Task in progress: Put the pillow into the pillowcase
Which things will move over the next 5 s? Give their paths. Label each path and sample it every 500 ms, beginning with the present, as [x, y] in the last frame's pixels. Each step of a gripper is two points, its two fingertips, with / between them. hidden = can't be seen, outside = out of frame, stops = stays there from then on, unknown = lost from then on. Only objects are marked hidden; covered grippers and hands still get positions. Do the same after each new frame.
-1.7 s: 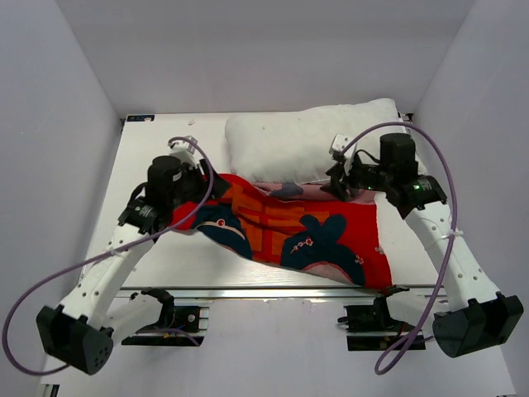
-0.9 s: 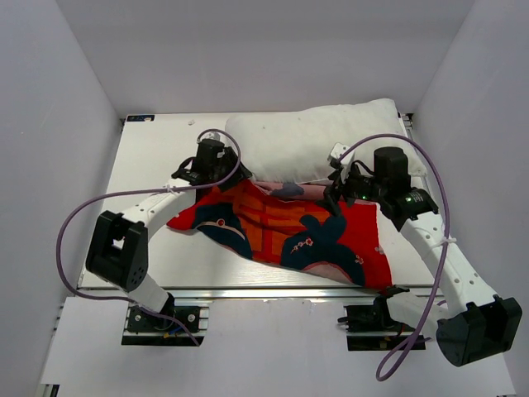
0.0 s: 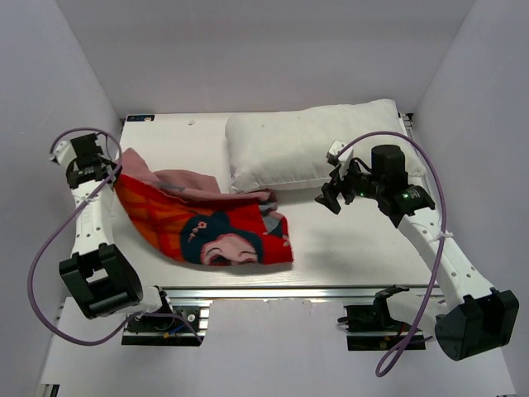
robot's left gripper: [109, 181]/[114, 173] [152, 160]/[165, 146] [198, 212]/[213, 201] [194, 213]/[208, 201] [194, 214]/[208, 202] [194, 218]/[208, 205] [194, 218]/[209, 205] [199, 219]/[213, 207] [217, 221]/[230, 211] [212, 229]/[226, 218] [212, 233]/[227, 221]
robot's right gripper: [315, 198]/[329, 175] [311, 201]/[322, 179] [258, 216]/[270, 203] [244, 218]/[257, 210] [238, 219]/[250, 213] [240, 219]/[252, 212] [241, 221]/[249, 217] [242, 215]/[242, 215] [226, 192]/[226, 192] [243, 223]/[256, 215] [240, 220]/[241, 220]

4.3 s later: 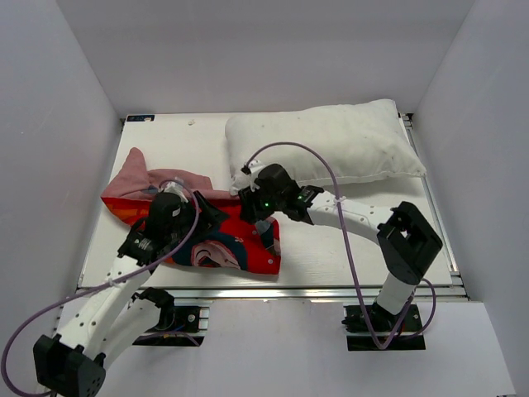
white pillow: [321, 146] [321, 146] [321, 146] [321, 146] [321, 146] [321, 146] [321, 146] [321, 147] [322, 147] [328, 156] [335, 190]
robot's left gripper: [215, 226]/[228, 215] [211, 232]/[226, 221] [217, 228]/[232, 217] [229, 223]/[247, 215] [224, 226]/[242, 220] [223, 223]/[223, 223] [199, 232]/[199, 232] [201, 247]/[201, 247] [204, 245]/[204, 245] [205, 235]/[205, 235] [209, 207]/[209, 207]
robot's right gripper: [240, 217]/[250, 210] [243, 224]/[251, 219] [227, 209]/[227, 209] [217, 198]/[217, 198] [222, 195]/[222, 195] [217, 205]/[217, 205] [239, 181]/[247, 173] [248, 150]/[259, 128] [255, 143]/[258, 139] [284, 129]/[284, 129] [303, 194]/[303, 194]

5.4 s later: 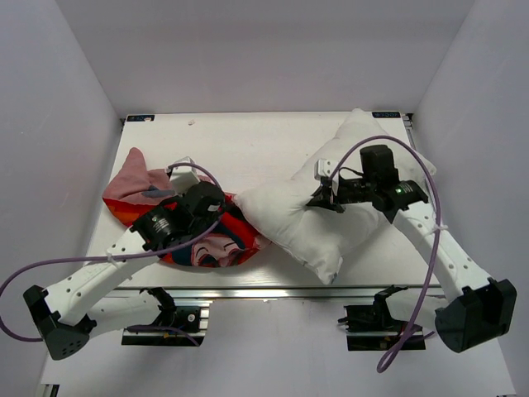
white pillow: [337, 197] [334, 202] [329, 208] [326, 193] [324, 176] [321, 167] [318, 171] [317, 170] [317, 167] [317, 161] [319, 156]
red patterned pillowcase: [186, 216] [185, 216] [184, 215] [188, 211] [192, 206] [192, 201] [190, 198] [190, 198] [189, 197] [190, 188] [192, 183]
robot's left gripper: [211, 203]/[211, 203] [214, 195]/[214, 195] [231, 201]/[231, 201] [244, 207]/[244, 207] [232, 173]/[232, 173] [223, 178]/[237, 175] [212, 212]/[221, 207] [221, 228]/[234, 219] [217, 218]/[230, 209] [213, 218]/[225, 207] [212, 201]/[224, 189]
robot's right gripper: [305, 202]/[305, 202] [309, 209]/[309, 209] [285, 218]/[285, 218] [259, 170]/[259, 170] [257, 150]/[257, 150] [249, 145]/[251, 139] [274, 162]/[280, 139] [277, 218]/[274, 189] [263, 225]/[256, 199] [250, 188]/[250, 188] [261, 172]/[261, 172]

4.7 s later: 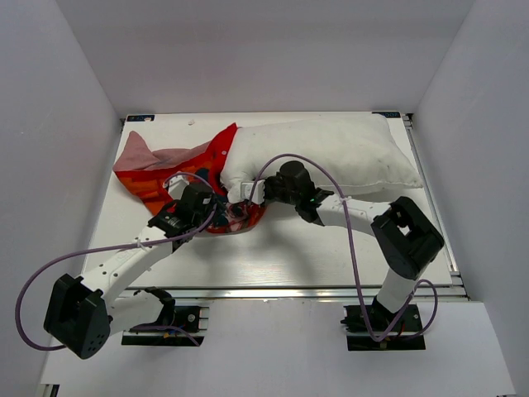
white pillow: [317, 157] [321, 156] [322, 154] [321, 152] [313, 157] [303, 165] [299, 170] [294, 178] stops
red patterned pillowcase: [191, 182] [193, 183] [194, 183] [192, 181] [188, 192] [184, 203] [180, 207] [177, 221] stops
robot's left gripper: [210, 216]/[222, 204] [217, 195]/[229, 184] [221, 199]/[226, 195] [232, 187]/[232, 187] [234, 204]/[234, 204] [240, 200]/[240, 200] [233, 203]/[242, 193] [209, 213]/[225, 197] [201, 196]/[220, 182] [204, 185]/[215, 177] [209, 172]/[209, 172]
robot's right gripper: [254, 181]/[254, 181] [261, 174]/[261, 174] [261, 165]/[261, 165] [255, 159]/[255, 159] [245, 189]/[245, 189] [240, 211]/[240, 211] [237, 218]/[237, 218] [269, 242]/[265, 223] [253, 173]/[257, 152] [238, 170]/[243, 151] [240, 175]/[240, 175]

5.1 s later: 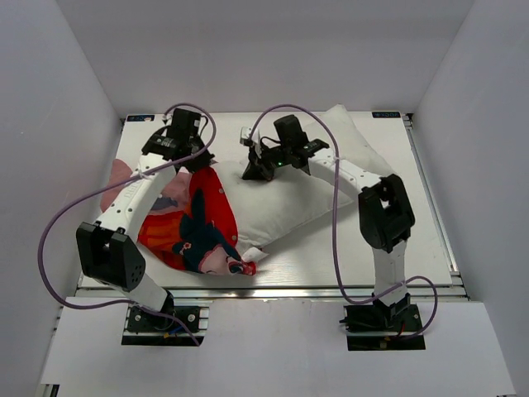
white pillow: [293, 180] [299, 208] [297, 222] [295, 222] [294, 222] [295, 207] [297, 202] [298, 201] [299, 200] [299, 200] [293, 195]
red patterned pillowcase: [174, 219] [169, 212] [172, 203] [172, 203] [172, 203] [183, 171] [188, 164] [188, 164] [187, 163] [187, 163] [179, 175]
robot's left gripper: [208, 164]/[208, 164] [230, 146]/[230, 146] [239, 155]/[239, 155] [241, 148]/[241, 148] [243, 146]/[243, 146] [260, 130]/[260, 130] [268, 143]/[277, 135] [218, 129]/[238, 119] [192, 227]/[212, 216] [194, 215]/[212, 207] [204, 208]/[204, 208]
robot's right gripper: [242, 178]/[242, 178] [234, 190]/[234, 190] [253, 166]/[263, 147] [255, 180]/[265, 165] [248, 186]/[248, 186] [252, 144]/[252, 144] [262, 152]/[277, 142] [263, 165]/[274, 140] [246, 202]/[256, 177] [246, 195]/[256, 172] [245, 182]/[247, 178]

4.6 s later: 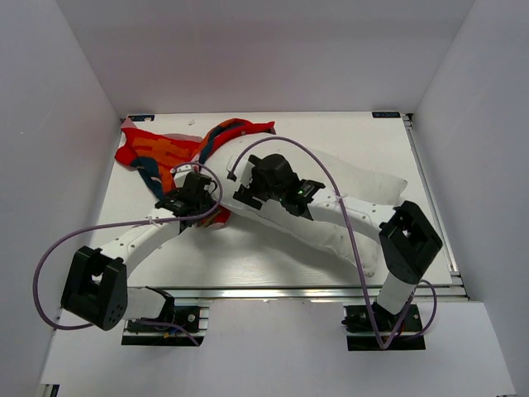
white pillow: [299, 200] [292, 193] [284, 186] [281, 185] [271, 181] [261, 177] stops
red patterned pillowcase: [187, 163] [176, 179] [166, 194] [161, 203] [162, 225] [162, 247] [162, 253] [162, 253] [162, 253] [165, 247] [166, 247]
robot's left gripper: [197, 213]/[210, 208] [208, 204]/[208, 204] [225, 198]/[225, 198] [230, 204]/[230, 204] [243, 227]/[250, 223] [211, 227]/[229, 213] [191, 240]/[211, 226] [186, 251]/[189, 248] [190, 233]/[190, 233] [210, 202]/[210, 202] [207, 228]/[223, 213]
robot's right gripper: [245, 194]/[255, 172] [244, 177]/[244, 177] [234, 166]/[234, 166] [229, 195]/[229, 195] [222, 195]/[222, 195] [251, 221]/[253, 213] [248, 207]/[251, 190] [226, 188]/[229, 170] [211, 227]/[209, 205] [203, 217]/[203, 217] [227, 210]/[228, 195]

